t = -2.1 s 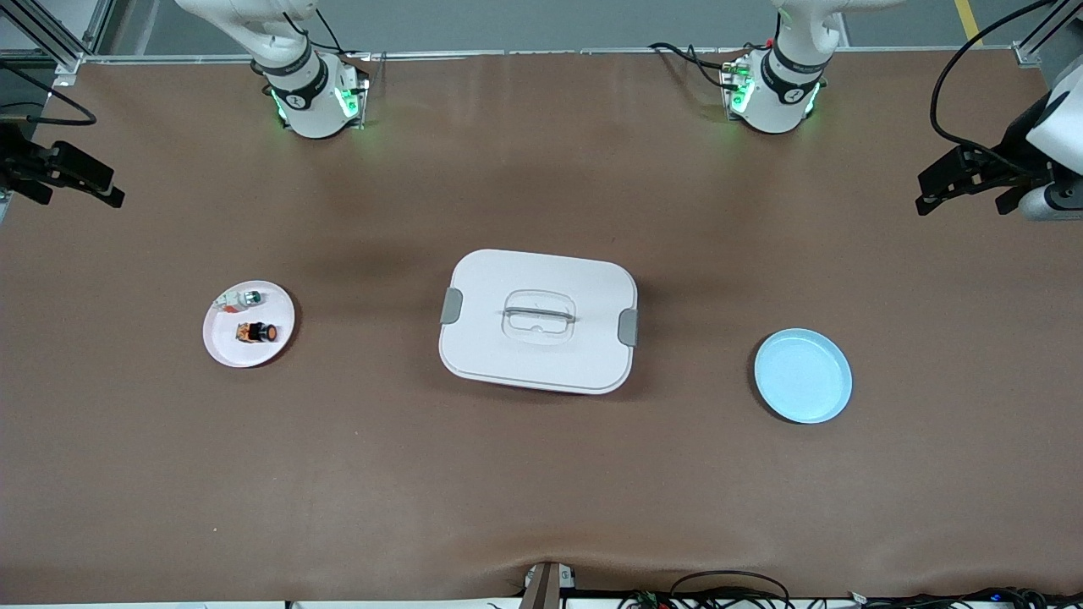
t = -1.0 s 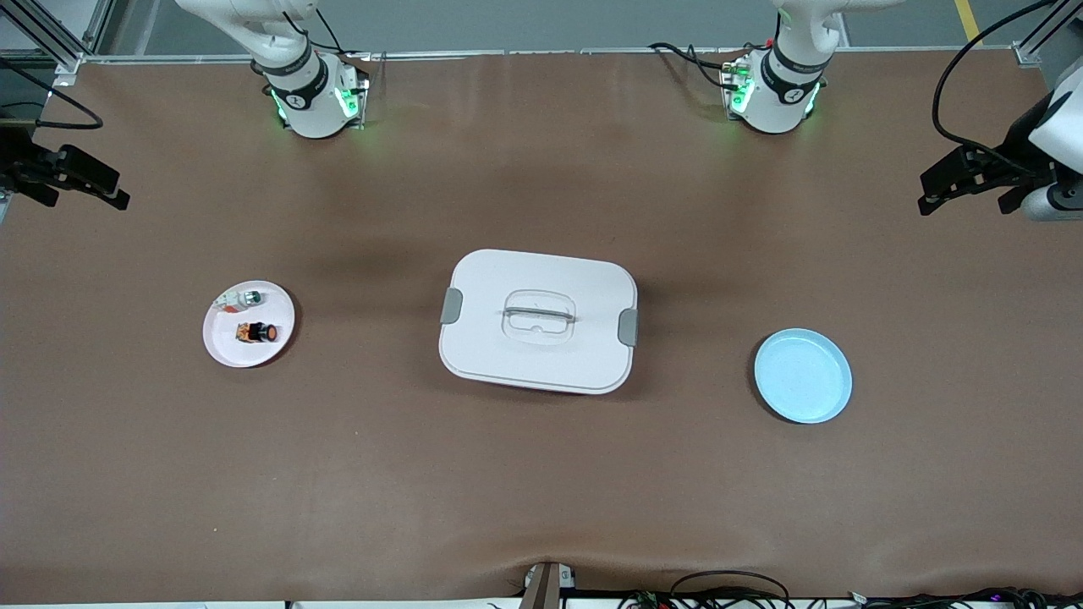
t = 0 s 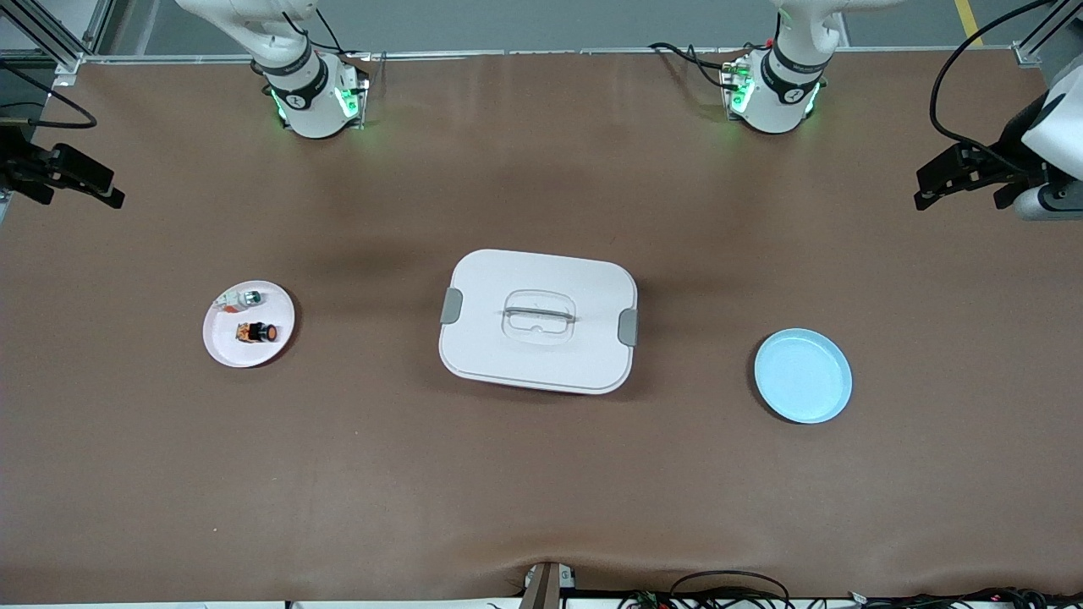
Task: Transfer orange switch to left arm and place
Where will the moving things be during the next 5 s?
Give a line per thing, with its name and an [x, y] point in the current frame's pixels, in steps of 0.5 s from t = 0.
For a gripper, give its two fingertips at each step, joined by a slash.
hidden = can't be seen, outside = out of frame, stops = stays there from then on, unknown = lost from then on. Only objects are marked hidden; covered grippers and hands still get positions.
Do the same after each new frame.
robot's left gripper: [920, 204]/[993, 203] [920, 204]/[992, 203] [916, 209]/[988, 208] [916, 211]/[987, 210] [913, 215]/[983, 215] [907, 224]/[977, 224] [904, 227]/[973, 226] stops
robot's right gripper: [55, 199]/[120, 203] [90, 231]/[149, 235] [118, 261]/[172, 267] [146, 298]/[196, 303] [166, 309]/[213, 314] [183, 309]/[228, 314] [186, 316]/[228, 320] [207, 329]/[249, 330] [221, 332]/[262, 331] [229, 330]/[269, 329] [235, 329]/[274, 329]

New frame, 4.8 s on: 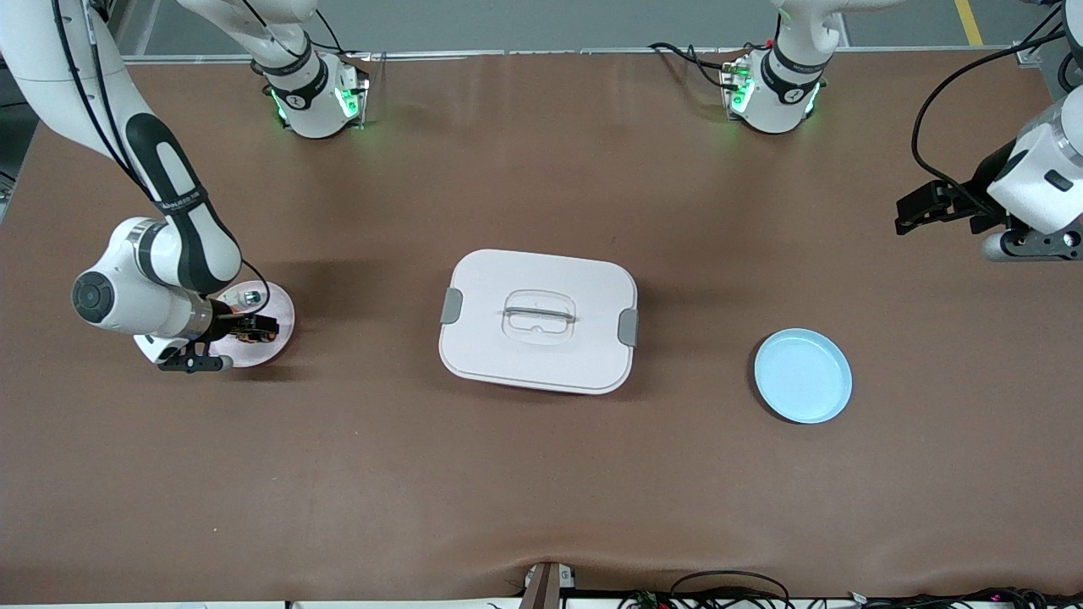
orange and black switch: [257, 333] [257, 333] [258, 331] [266, 328] [297, 324] [357, 316] [419, 302] [459, 291] [492, 296] [536, 291] [575, 287]
robot's left gripper: [901, 228]/[969, 228] [901, 228]/[969, 228] [904, 230]/[973, 229] [917, 223]/[988, 222] [921, 217]/[993, 216] [903, 211]/[973, 213] [864, 221]/[924, 228] [799, 246]/[854, 256] [772, 258]/[823, 267] [729, 268]/[777, 273] [671, 266]/[716, 269]
robot's right gripper: [234, 329]/[273, 329] [237, 329]/[274, 329] [243, 329]/[272, 329] [247, 325]/[276, 329] [269, 314]/[300, 323] [345, 303]/[375, 319] [412, 280]/[442, 301] [453, 271]/[480, 296] [489, 274]/[512, 304] [540, 270]/[557, 305] [605, 264]/[612, 304]

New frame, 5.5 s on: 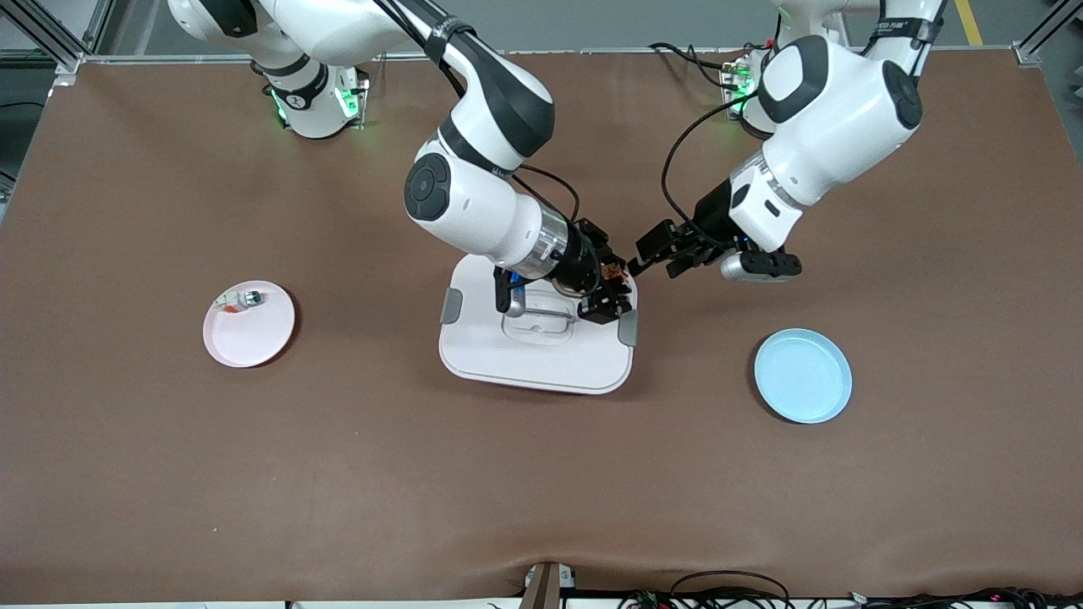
orange and black switch: [611, 284] [613, 284] [615, 285] [618, 290] [629, 305] [640, 320] [696, 330] [751, 338] [788, 343] [810, 347] [804, 358]
robot's left gripper: [632, 270]/[668, 272] [617, 269]/[647, 275] [606, 273]/[630, 281] [604, 281]/[615, 286] [603, 285]/[615, 289] [623, 296]/[636, 303] [697, 322]/[713, 330] [753, 321]/[769, 333] [797, 328]/[808, 343] [825, 337]/[830, 353] [812, 354]/[813, 370]
robot's right gripper: [621, 268]/[626, 308] [623, 270]/[628, 310] [622, 271]/[627, 311] [620, 274]/[625, 314] [616, 271]/[621, 323] [557, 285]/[570, 338] [464, 302]/[493, 347] [360, 300]/[410, 322] [260, 313]/[317, 318] [161, 300]/[221, 300] [116, 269]/[181, 270]

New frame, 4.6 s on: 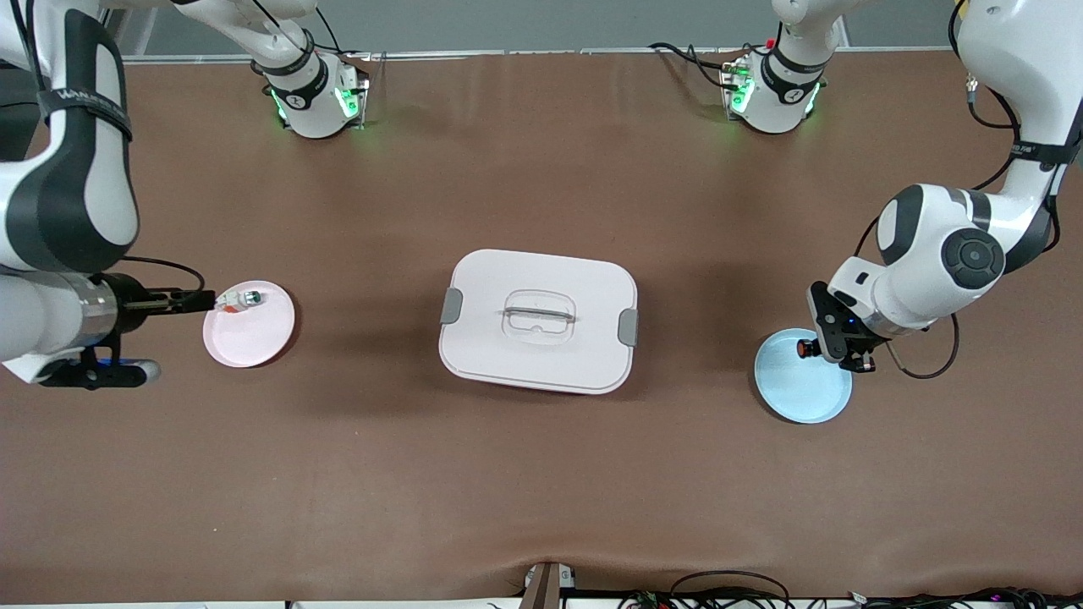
orange and black switch: [814, 348] [802, 360] [805, 366] stops
robot's left gripper: [825, 340]/[829, 357] [813, 356]/[814, 372] [814, 363]/[815, 378] [816, 365]/[817, 380] [830, 359]/[842, 401] [852, 344]/[880, 390] [889, 286]/[937, 329] [912, 264]/[980, 289] [917, 263]/[981, 265] [918, 263]/[977, 252] [967, 256]/[1036, 242]
robot's right gripper: [149, 296]/[210, 296] [112, 264]/[177, 266] [105, 261]/[170, 264] [87, 266]/[152, 271] [67, 278]/[132, 283] [54, 261]/[128, 261] [30, 263]/[106, 266] [11, 255]/[83, 262] [29, 227]/[98, 232] [54, 219]/[123, 221] [62, 211]/[129, 212]

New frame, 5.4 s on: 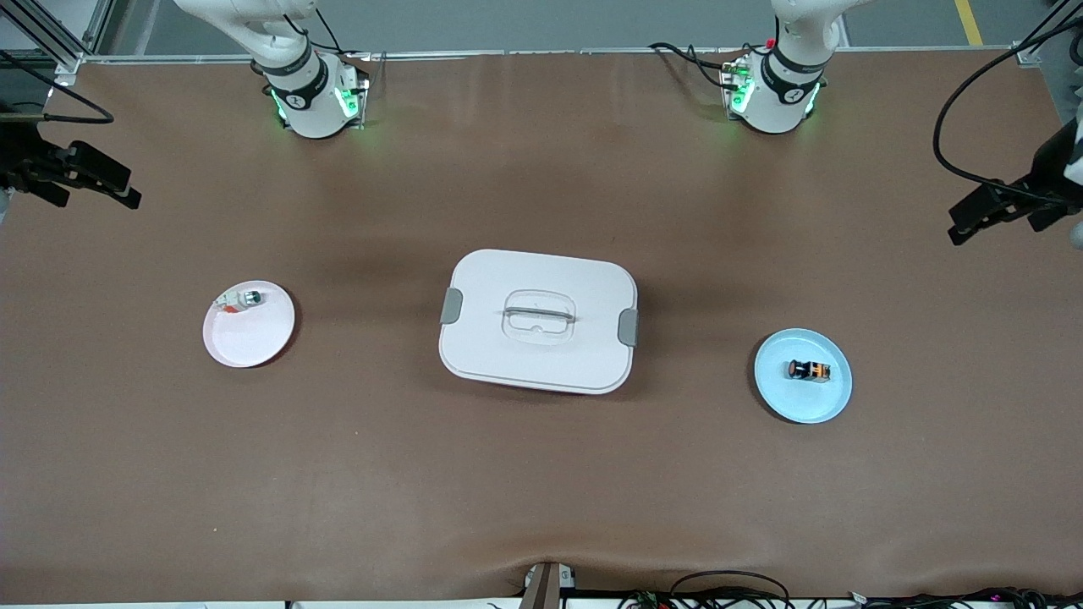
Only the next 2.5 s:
robot's left gripper: [956, 239]/[1029, 227] [934, 209]/[1008, 200] [931, 192]/[1004, 185] stops

